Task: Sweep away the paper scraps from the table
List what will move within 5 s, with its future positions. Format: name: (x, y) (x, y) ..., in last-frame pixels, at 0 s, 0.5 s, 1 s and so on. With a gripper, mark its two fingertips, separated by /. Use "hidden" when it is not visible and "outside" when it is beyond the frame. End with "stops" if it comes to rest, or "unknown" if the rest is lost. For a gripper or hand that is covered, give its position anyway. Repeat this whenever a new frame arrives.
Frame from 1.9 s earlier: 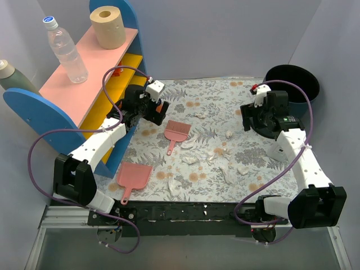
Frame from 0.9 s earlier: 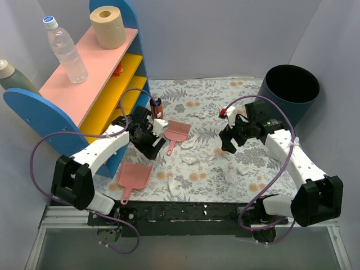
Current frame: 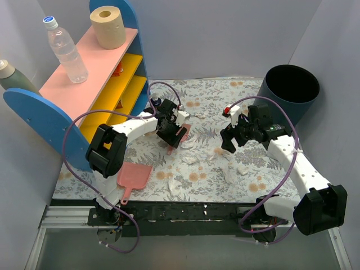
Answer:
pink hand brush: (176, 134) (178, 135) (183, 136) (183, 131) (187, 123) (189, 123) hidden (205, 123) (201, 114) (199, 110) (188, 121)
robot's left gripper: (168, 141)/(177, 147) (170, 144)/(175, 148) (169, 145)/(173, 147) (168, 139)/(172, 141) (176, 129)/(179, 131) (179, 132)/(182, 134) (177, 130)/(180, 133) (176, 118)/(182, 128) (186, 115)/(190, 123) (191, 117)/(191, 118) (176, 127)/(177, 129)
robot's right gripper: (222, 146)/(233, 134) (222, 147)/(234, 135) (222, 146)/(233, 133) (220, 144)/(231, 132) (210, 143)/(216, 125) (197, 142)/(195, 123) (194, 128)/(193, 127) (209, 123)/(210, 121) (204, 106)/(205, 105) (201, 106)/(203, 100) (206, 104)/(208, 93)

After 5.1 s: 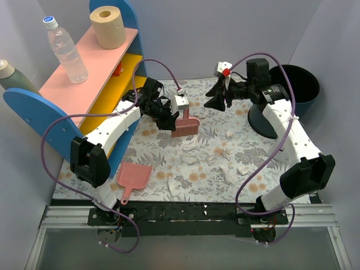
pink hand brush: (186, 124) (188, 127) (192, 129) (195, 122) (189, 125) (186, 127) (186, 128) (186, 128) (188, 129) (199, 132) (216, 133)
robot's left gripper: (176, 128)/(176, 130) (178, 130)/(178, 132) (181, 125)/(184, 133) (189, 128)/(189, 130) (181, 129)/(181, 131) (176, 130)/(177, 132) (178, 129)/(178, 131) (179, 130)/(180, 132) (180, 131)/(180, 132) (166, 133)/(172, 145) (139, 171)/(147, 181)
robot's right gripper: (203, 105)/(205, 95) (189, 111)/(189, 109) (196, 107)/(196, 107) (203, 100)/(203, 100) (215, 107)/(220, 94) (205, 127)/(206, 112) (196, 125)/(197, 117) (194, 123)/(194, 118) (194, 122)/(194, 120) (207, 125)/(208, 124) (222, 130)/(223, 129)

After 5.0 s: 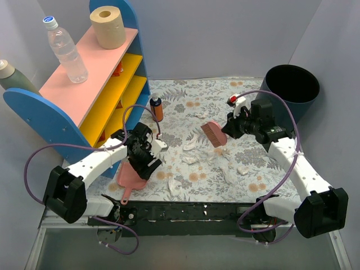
pink hand brush: (216, 133) (217, 131) (220, 130) (223, 131) (223, 131) (222, 131) (220, 132) stops
pink dustpan: (133, 179) (133, 179) (134, 178) (141, 175) (152, 169) (154, 168) (154, 167) (168, 161) (168, 159) stops
robot's left gripper: (141, 169)/(149, 179) (140, 171)/(147, 179) (145, 175)/(152, 183) (158, 170)/(163, 177) (170, 161)/(175, 167) (153, 158)/(159, 168) (137, 161)/(139, 174) (148, 139)/(151, 151) (148, 147)/(154, 160) (145, 165)/(151, 177) (148, 167)/(152, 175)
robot's right gripper: (222, 129)/(223, 128) (224, 128)/(224, 127) (230, 126)/(231, 126) (232, 127)/(233, 126) (231, 128)/(232, 127) (230, 126)/(231, 125) (229, 127)/(229, 127) stops

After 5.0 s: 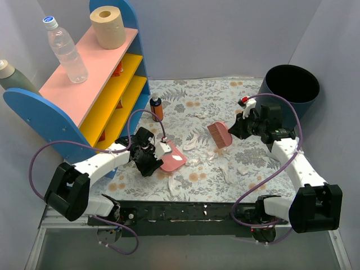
pink hand brush: (222, 134) (220, 132) (207, 143) (190, 161) (189, 153) (192, 143) (197, 135) (209, 126) (206, 123) (190, 136) (193, 112)
pink dustpan: (168, 157) (172, 159) (164, 158) (151, 160) (147, 164) (147, 166) (154, 169) (161, 167) (169, 163) (182, 153) (173, 155)
curved white paper scrap: (191, 143) (191, 143) (191, 143) (191, 143) hidden hidden hidden (197, 134) (199, 133) hidden (182, 132)
small white paper scrap: (193, 161) (199, 168) (200, 169) hidden hidden (200, 169) (200, 169) (200, 169) (200, 167) (198, 162) (197, 162)
wide white paper scrap: (174, 186) (174, 186) (174, 186) (174, 186) hidden (186, 156) (189, 155) (190, 154) (189, 154) (184, 153) (178, 154)
robot's left gripper: (148, 167)/(152, 175) (151, 170)/(153, 174) (143, 167)/(145, 171) (127, 171)/(131, 175) (120, 177)/(123, 181) (127, 171)/(130, 175) (129, 174)/(131, 178) (136, 172)/(138, 176) (146, 168)/(148, 172) (160, 159)/(163, 163) (150, 159)/(153, 164)
robot's right gripper: (230, 130)/(230, 129) (228, 127)/(229, 127) (212, 136)/(213, 135) (188, 164)/(188, 163) (184, 162)/(185, 162) (198, 135)/(199, 134) (201, 125)/(201, 125) (214, 121)/(215, 120) (209, 116)/(210, 116) (190, 129)/(191, 129) (199, 106)/(200, 105)

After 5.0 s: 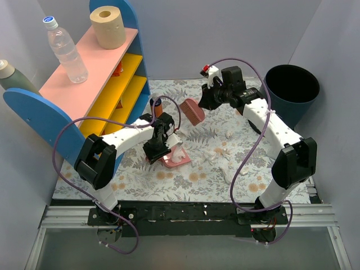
pink hand brush: (193, 111) (206, 100) (185, 117) (187, 132) (196, 131) (212, 124) (220, 132) (222, 142) (219, 148) (209, 146) (206, 142)
pink dustpan: (172, 155) (161, 154) (165, 148) (169, 146) (170, 153) (171, 152) (172, 153) (171, 160) (174, 164) (187, 156) (190, 150)
curved white paper scrap: (182, 132) (177, 129) (178, 132) (175, 144) (176, 151) (177, 151) (179, 152) (176, 159) (175, 163) (188, 155) (190, 150)
small white paper scrap: (197, 162) (197, 162) (197, 162) (197, 162) (197, 162) (197, 162) (197, 162) (196, 162) (193, 161) (194, 158) (191, 154)
wide white paper scrap: (177, 154) (167, 152) (171, 147) (171, 148) (171, 155) (171, 154) (172, 154) (170, 161) (170, 166) (183, 157) (187, 152)
twisted white paper scrap: (211, 157) (211, 157) (211, 157) (211, 157) (211, 157) (211, 157) (211, 157) (211, 157) (207, 157) (201, 157) (195, 152)
thin white paper scrap: hidden (201, 115) (182, 128) (178, 146) (181, 153) (181, 151) (182, 151) (179, 159) (176, 165) (189, 156) (191, 150)
robot's left gripper: (149, 159)/(152, 164) (138, 160)/(141, 164) (144, 153)/(147, 157) (149, 153)/(152, 157) (150, 153)/(155, 162) (146, 159)/(151, 169) (148, 161)/(151, 165) (145, 164)/(147, 169) (146, 168)/(147, 173) (161, 160)/(163, 165) (166, 157)/(168, 161)
robot's right gripper: (199, 105)/(200, 104) (206, 96)/(207, 96) (185, 113)/(186, 113) (188, 127)/(189, 126) (203, 123)/(203, 122) (221, 116)/(222, 115) (224, 127)/(225, 126) (228, 137)/(229, 136) (225, 142)/(226, 142) (212, 141)/(212, 141) (211, 134)/(211, 134)

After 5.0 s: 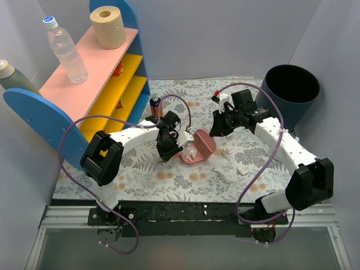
pink hand brush: (206, 142) (214, 139) (206, 134) (199, 136) (207, 133) (214, 125) (231, 108) (261, 133) (258, 152) (252, 161) (250, 166)
pink dustpan: (190, 150) (192, 150) (193, 146) (193, 146) (195, 145) (197, 140) (202, 130) (211, 115) (218, 101) (231, 82) (245, 66)
curved white paper scrap: (190, 150) (191, 150) (192, 146) hidden (193, 145) (195, 141) (201, 132) (211, 118) (218, 105) (231, 85) (242, 59)
small white paper scrap: (191, 154) (195, 154) (194, 151) hidden (194, 149) (196, 145) (203, 136) (212, 121) (219, 109) (232, 91) (246, 76)
wide white paper scrap: (187, 151) (188, 151) (190, 147) hidden (191, 146) (193, 142) (198, 133) (208, 119) (215, 106) (228, 88) (242, 72)
twisted white paper scrap: (195, 152) (199, 152) (197, 148) hidden (196, 148) (199, 144) (207, 133) (216, 119) (223, 105) (237, 87) (250, 71)
thin white paper scrap: (191, 150) (192, 151) (193, 147) hidden (193, 146) (196, 142) (203, 132) (213, 118) (219, 104) (233, 86) (245, 68)
robot's left gripper: (166, 156)/(168, 161) (167, 155)/(169, 160) (169, 152)/(171, 157) (169, 152)/(171, 157) (170, 151)/(172, 155) (170, 150)/(173, 155) (177, 138)/(179, 142) (187, 124)/(189, 128) (192, 114)/(195, 118) (205, 99)/(208, 103) (217, 83)/(220, 87)
robot's right gripper: (211, 134)/(211, 134) (219, 130)/(220, 130) (212, 125)/(212, 125) (207, 126)/(208, 126) (215, 125)/(215, 125) (218, 119)/(218, 119) (240, 100)/(241, 99) (268, 130)/(270, 130) (262, 149)/(263, 148) (256, 157)/(257, 157) (253, 162)/(255, 161)

